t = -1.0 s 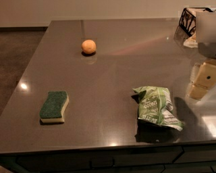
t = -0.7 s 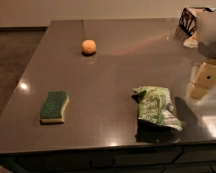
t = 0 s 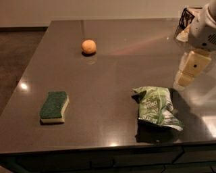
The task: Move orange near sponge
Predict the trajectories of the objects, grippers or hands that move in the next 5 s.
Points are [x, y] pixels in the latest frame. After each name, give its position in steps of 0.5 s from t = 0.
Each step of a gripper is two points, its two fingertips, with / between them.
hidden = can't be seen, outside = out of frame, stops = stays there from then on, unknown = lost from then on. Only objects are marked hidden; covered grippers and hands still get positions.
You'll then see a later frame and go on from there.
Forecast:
orange: [89, 47] [89, 47] [89, 47] [89, 47] [89, 47] [89, 47] [89, 47] [89, 47] [89, 47] [91, 46] [93, 45]
robot gripper: [178, 88]/[178, 38] [157, 73]/[165, 32] [137, 64]/[149, 29] [118, 58]/[132, 27] [106, 55]/[120, 27] [97, 54]/[111, 28] [88, 53]/[102, 29] [85, 53]/[98, 31] [81, 53]/[94, 32] [85, 51]/[94, 36] [88, 49]/[94, 40]

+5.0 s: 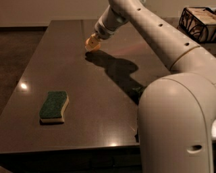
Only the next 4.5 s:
orange: [93, 45] [93, 49] [92, 52] [91, 56] [88, 59] [84, 67] [80, 74] [77, 79] stops
robot gripper: [88, 49]/[94, 40] [89, 55]/[93, 43] [90, 60]/[92, 47] [90, 65]/[91, 50] [87, 68]/[88, 53] [84, 76]/[84, 60] [80, 83]/[80, 67] [78, 88]/[76, 72] [77, 89]/[75, 73] [76, 89]/[75, 72]

